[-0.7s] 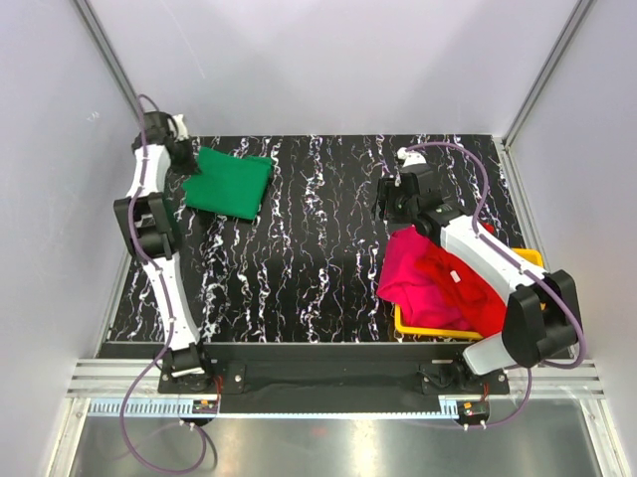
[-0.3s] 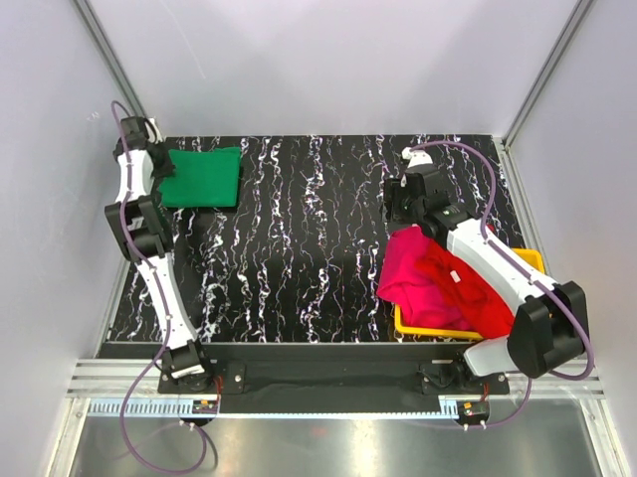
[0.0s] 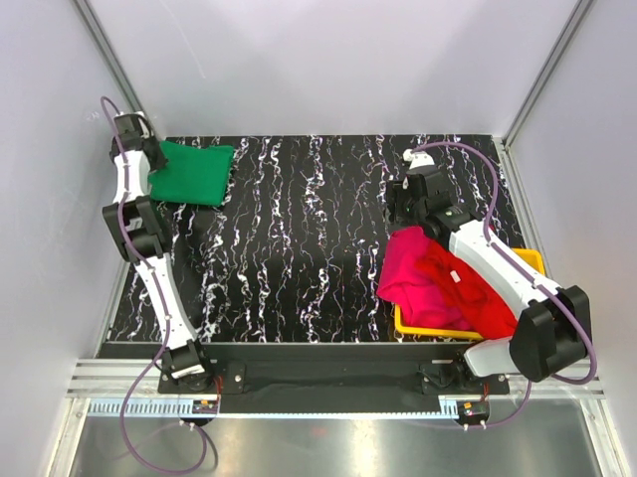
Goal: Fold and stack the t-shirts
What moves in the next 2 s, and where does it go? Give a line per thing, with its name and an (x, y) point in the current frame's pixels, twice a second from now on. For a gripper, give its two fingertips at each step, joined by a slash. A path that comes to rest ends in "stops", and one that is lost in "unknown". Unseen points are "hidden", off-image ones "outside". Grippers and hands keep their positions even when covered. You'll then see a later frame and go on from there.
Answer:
robot's left gripper: (161, 166)/(161, 166) (136, 171)/(155, 162) (144, 166)/(169, 162) (173, 187)/(204, 196) (171, 241)/(204, 257)
robot's right gripper: (386, 212)/(407, 211) (388, 215)/(409, 213) (389, 212)/(410, 210) (381, 220)/(413, 219) (387, 227)/(419, 230)

